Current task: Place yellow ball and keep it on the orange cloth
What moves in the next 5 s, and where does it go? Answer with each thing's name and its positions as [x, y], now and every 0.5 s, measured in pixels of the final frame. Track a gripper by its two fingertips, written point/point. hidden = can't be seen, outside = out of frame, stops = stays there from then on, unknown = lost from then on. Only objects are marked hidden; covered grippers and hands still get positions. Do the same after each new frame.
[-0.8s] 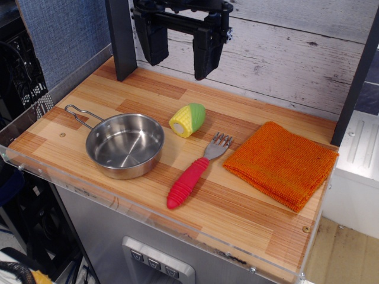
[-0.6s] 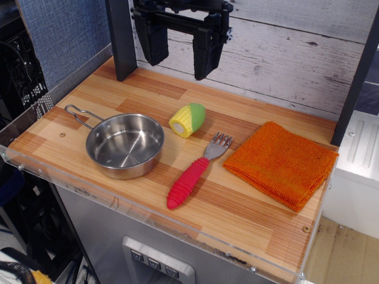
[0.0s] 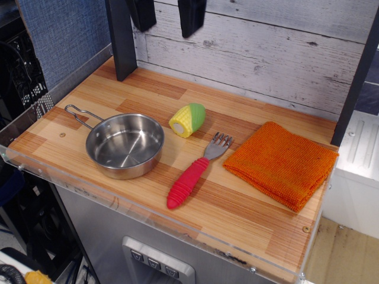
yellow and green toy corn: [188, 120] [188, 120] [188, 120] [187, 120] [184, 117] [205, 80] [241, 85] [266, 129] [265, 150] [263, 156] [263, 156]
black robot gripper: [147, 29]/[188, 36] [142, 59]/[177, 70] [158, 92]/[189, 106] [167, 108]/[198, 121] [170, 118]/[198, 130] [188, 83]/[223, 93] [223, 86]/[261, 99] [249, 128]/[284, 146] [249, 143]/[284, 163] [252, 125]/[290, 142] outside

